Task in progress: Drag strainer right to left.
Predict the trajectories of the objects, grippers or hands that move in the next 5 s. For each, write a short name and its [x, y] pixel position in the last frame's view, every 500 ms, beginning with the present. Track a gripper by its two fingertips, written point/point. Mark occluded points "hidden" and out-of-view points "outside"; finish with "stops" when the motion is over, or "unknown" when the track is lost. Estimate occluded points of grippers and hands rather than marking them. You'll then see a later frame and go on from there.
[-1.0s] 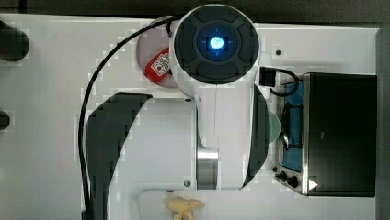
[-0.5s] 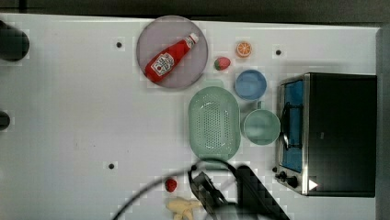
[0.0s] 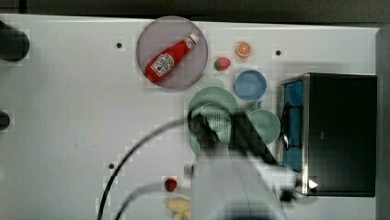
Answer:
green oval strainer: [214, 124] [214, 124] [214, 124] [209, 124] [196, 125] [179, 128] [160, 132] [138, 131] [117, 131] [95, 132] [87, 133]
gripper: [225, 162]/[202, 126] [212, 155]/[205, 128] [208, 149]/[205, 125] [200, 145]/[200, 121] [180, 145]/[178, 121] [161, 147]/[160, 122] [140, 148]/[139, 123] [119, 148]/[120, 123] [102, 149]/[103, 124] [82, 146]/[82, 121] [77, 147]/[77, 122]

